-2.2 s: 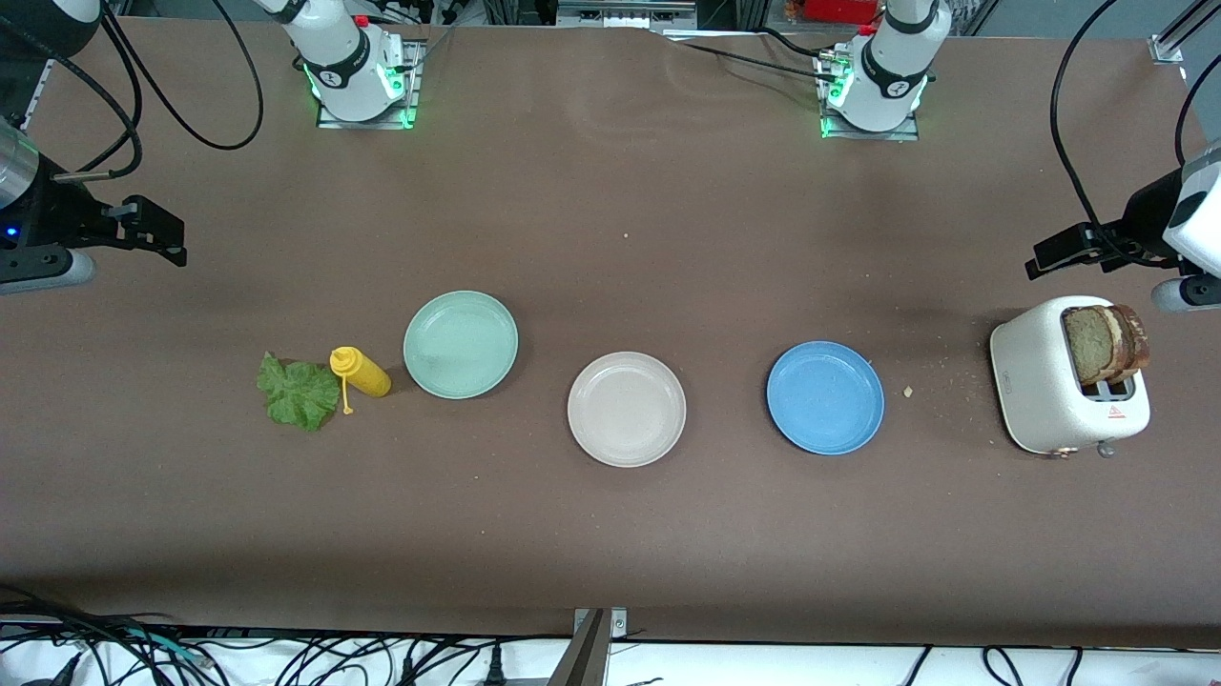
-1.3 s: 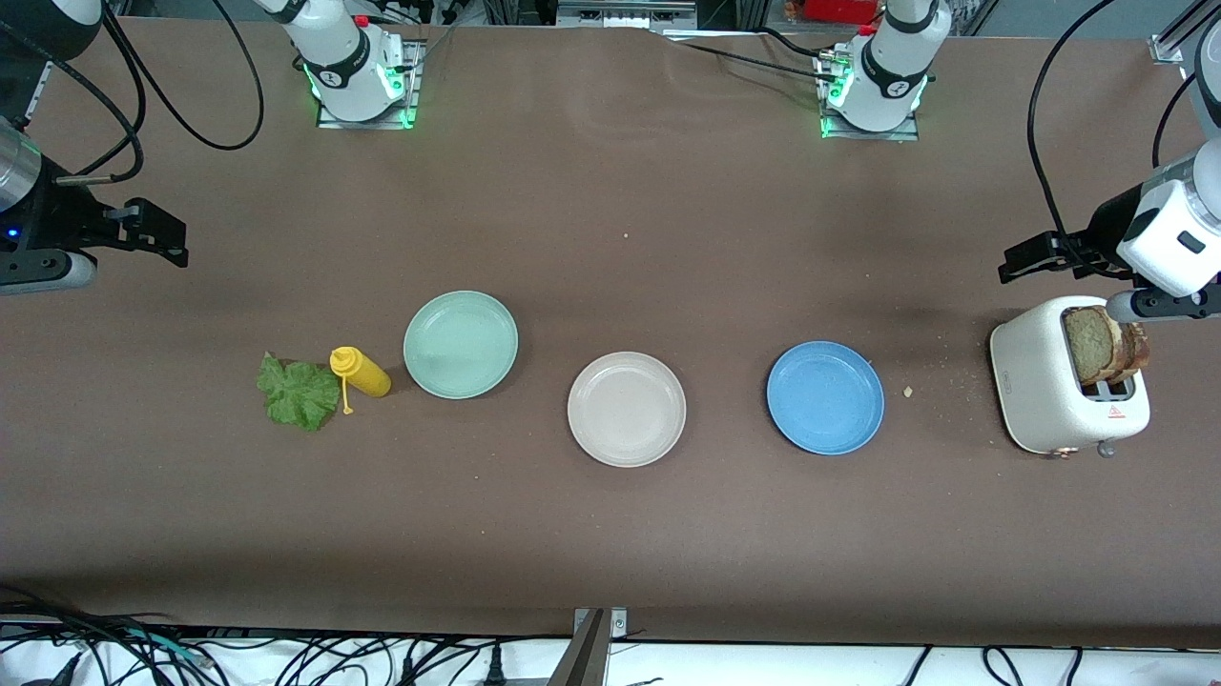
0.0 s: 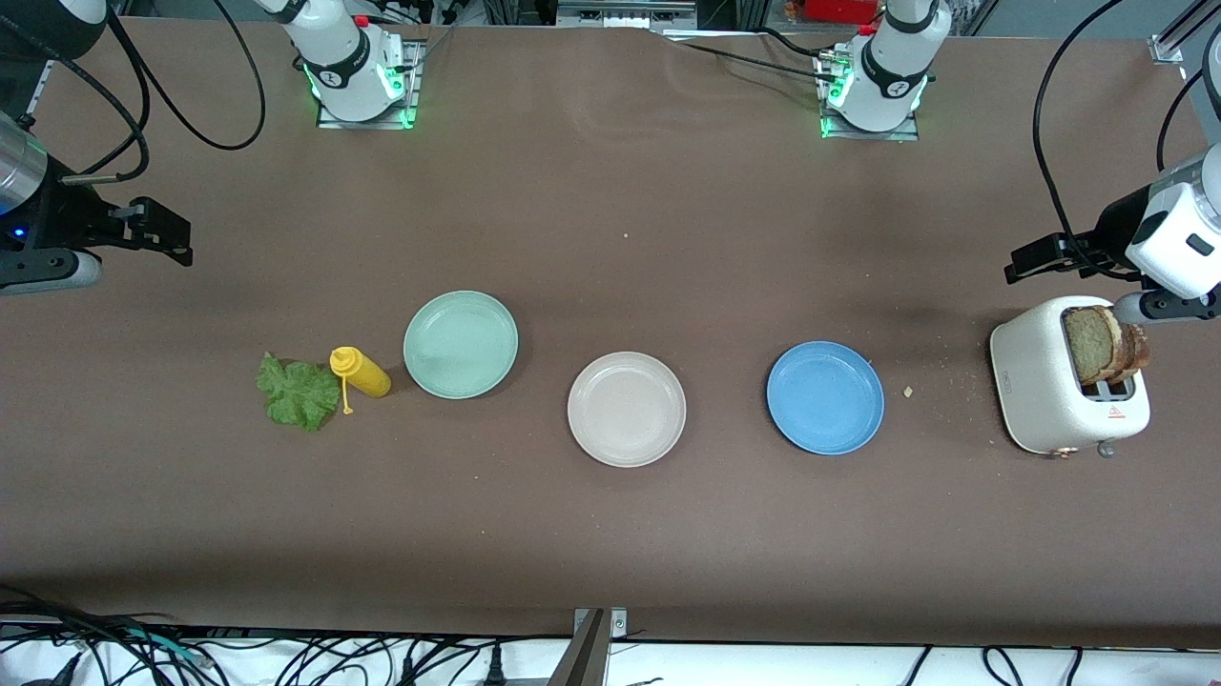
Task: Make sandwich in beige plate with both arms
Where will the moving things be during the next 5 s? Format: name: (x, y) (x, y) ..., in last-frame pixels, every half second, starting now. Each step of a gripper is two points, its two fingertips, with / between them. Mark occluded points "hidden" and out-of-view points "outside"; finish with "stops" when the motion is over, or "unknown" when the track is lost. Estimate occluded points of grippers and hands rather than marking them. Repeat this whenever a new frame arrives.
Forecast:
robot's left gripper: (1009, 275)/(1077, 270) (1005, 278)/(1071, 273) (1005, 278)/(1071, 273) (1004, 278)/(1071, 273) (1003, 279)/(1070, 274) (1003, 279)/(1070, 274) (1003, 279)/(1070, 274) (1002, 279)/(1068, 274) (1002, 279)/(1068, 274) (1001, 279)/(1067, 274) (1054, 281)/(1122, 279)

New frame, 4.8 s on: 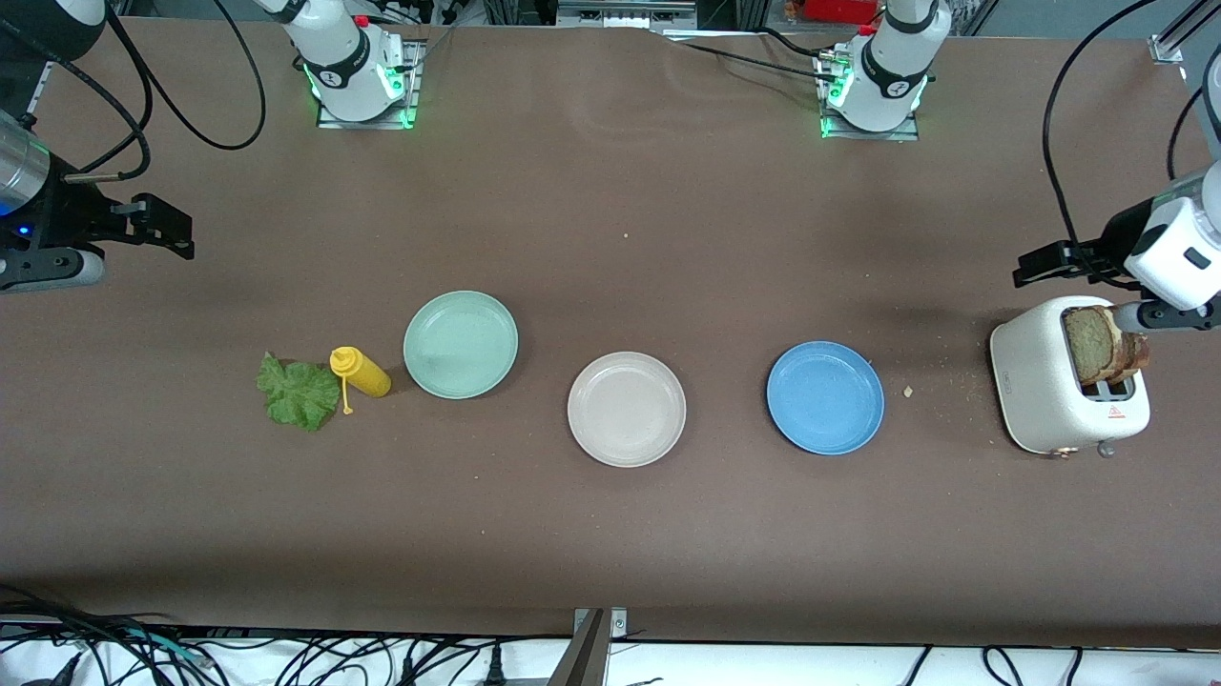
bread slice: (1091, 347) (1091, 347) (1091, 347) (1091, 347) (1091, 347) (1091, 347) (1091, 347) (1044, 340) (987, 331) (851, 338) (721, 363)
robot's left gripper: (1020, 279)/(1089, 276) (1077, 297)/(1141, 292) (1086, 331)/(1144, 327) (1085, 331)/(1135, 329) (1080, 332)/(1127, 330) (1081, 332)/(1127, 330) (1095, 333)/(1104, 333) (1141, 325)/(1147, 325) (1066, 311)/(1071, 310) (863, 316)/(868, 315) (722, 343)/(725, 342)

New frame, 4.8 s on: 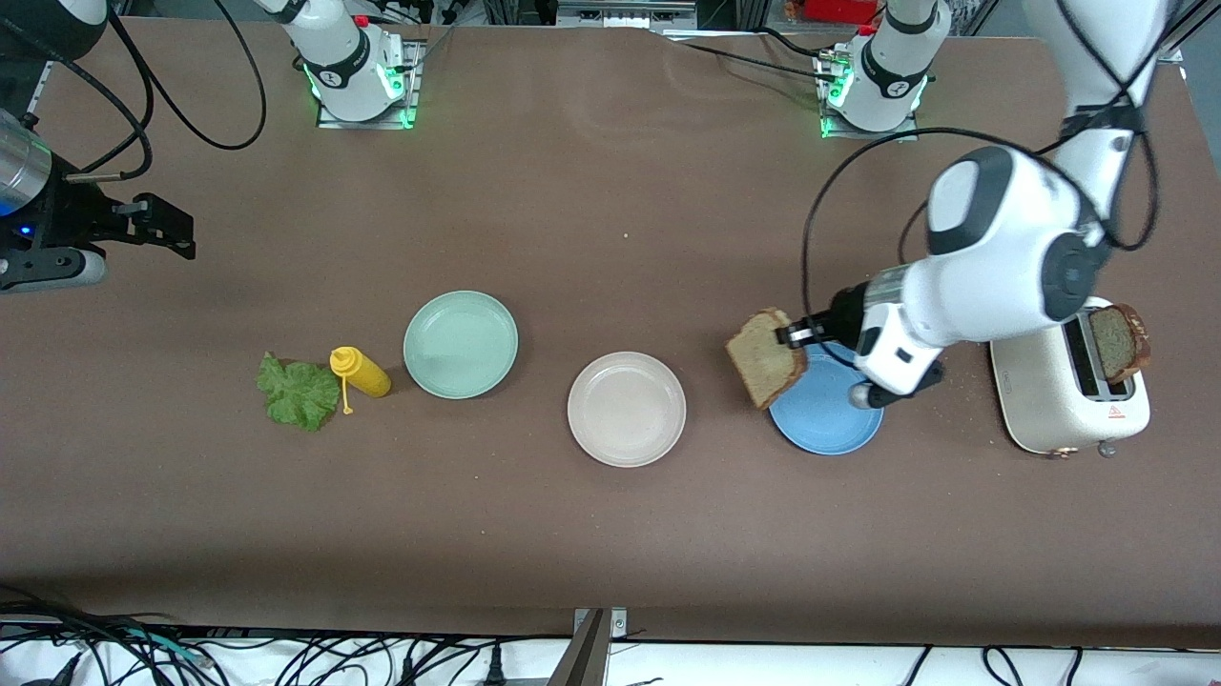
bread slice: (767, 358) (666, 369) (637, 382) (629, 388) (635, 386) (640, 384) stops
robot's left gripper: (772, 335)/(776, 334) (664, 346)/(668, 344) (628, 362)/(631, 360) (629, 365)/(633, 363) (626, 371)/(645, 360) (632, 372)/(669, 349) (633, 357)/(671, 335) (657, 343)/(700, 322) (783, 335)/(837, 312) (912, 339)/(972, 317) (955, 338)/(1019, 326)

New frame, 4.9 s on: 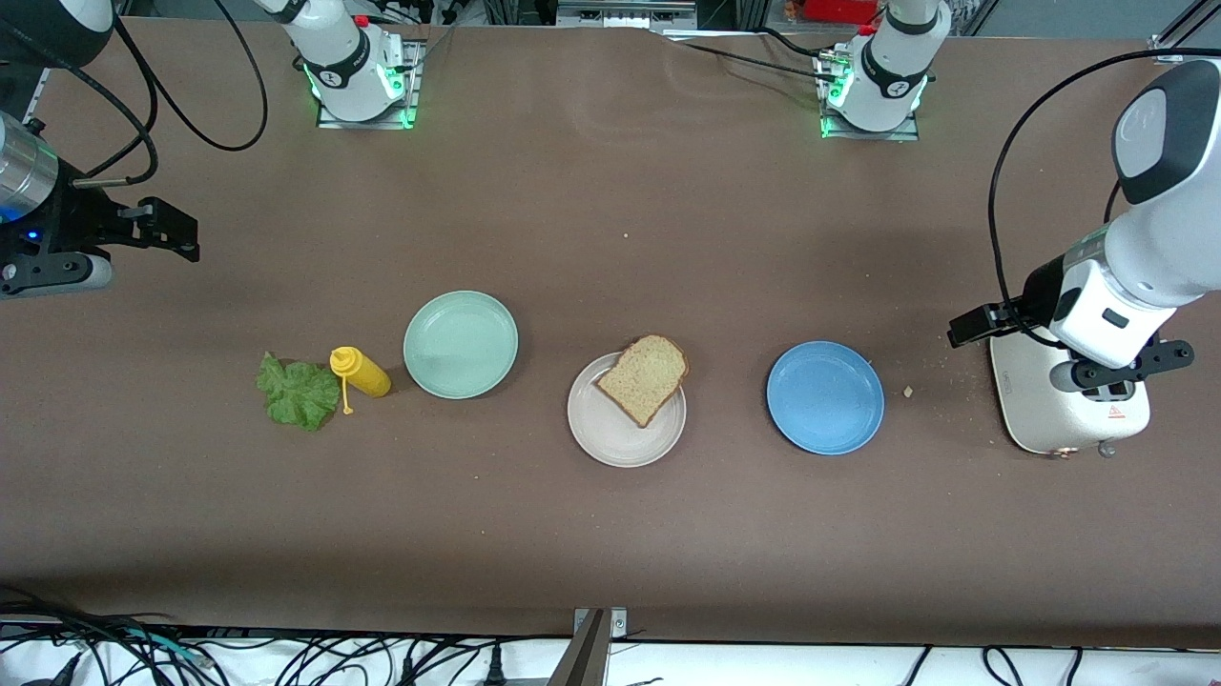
yellow mustard bottle: (361, 372) (361, 372) (361, 372) (361, 372) (361, 372) (361, 372) (361, 372) (361, 374) (362, 386) (359, 385) (440, 364)
robot's left gripper: (953, 338)/(1017, 325) (958, 336)/(1023, 327) (957, 336)/(1021, 326) (955, 335)/(1019, 326) (957, 333)/(1021, 326) (957, 333)/(1022, 326) (958, 333)/(1022, 326) (965, 333)/(1031, 328) (966, 333)/(1032, 329) (967, 333)/(1032, 329) (980, 335)/(1045, 329)
robot's right gripper: (110, 262)/(192, 255) (107, 265)/(188, 258) (120, 284)/(200, 274) (175, 311)/(243, 284) (211, 374)/(254, 323) (246, 400)/(267, 346) (309, 411)/(321, 361) (355, 404)/(366, 356) (371, 398)/(378, 372) (365, 389)/(369, 374) (424, 354)/(429, 345)

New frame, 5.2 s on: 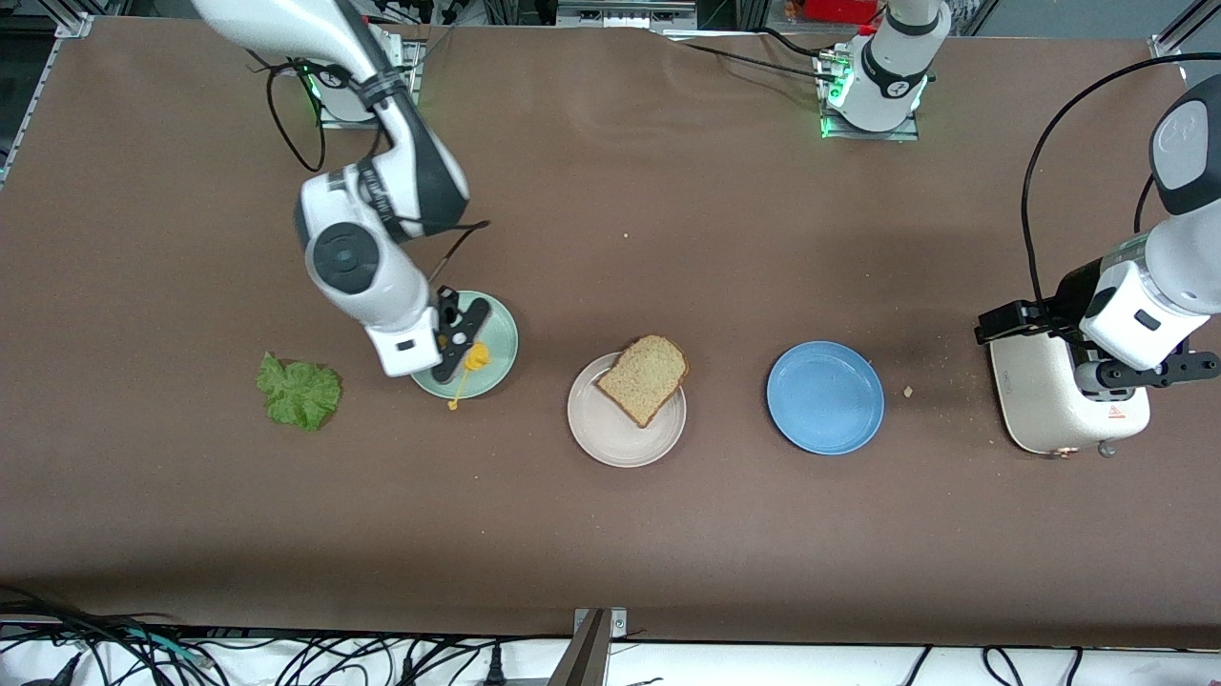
yellow mustard bottle: (471, 356) (508, 353) (545, 349) (558, 348) (538, 357) (513, 355) (439, 356) (377, 367) (358, 376) (367, 387) (376, 387)
robot's right gripper: (440, 347)/(445, 339) (487, 338)/(491, 330) (522, 350)/(525, 343) (535, 348)/(537, 342) (536, 348)/(539, 341) (472, 353)/(478, 345) (425, 351)/(429, 340) (359, 362)/(359, 352) (359, 378)/(357, 368) (382, 392)/(380, 383) (391, 396)/(389, 387)

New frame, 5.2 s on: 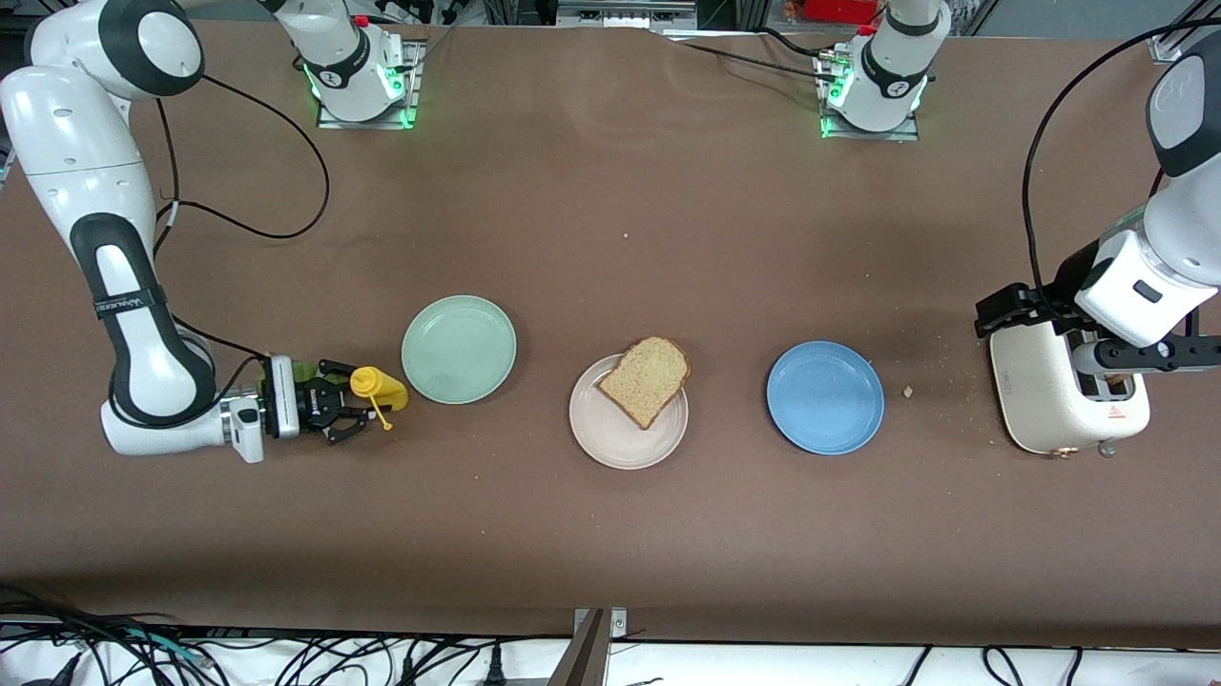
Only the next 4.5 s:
green lettuce leaf: (298, 391) (298, 391) (298, 391) (298, 391) (305, 394) (295, 382) (307, 327) (408, 301) (547, 309) (654, 326)
robot's right gripper: (390, 404)/(386, 383) (324, 440)/(323, 387) (264, 442)/(266, 390) (289, 428)/(292, 386) (294, 413)/(296, 399) (268, 385)/(268, 384) (279, 324)/(279, 323) (384, 293)/(385, 292) (523, 292)/(524, 291) (644, 304)/(646, 304)

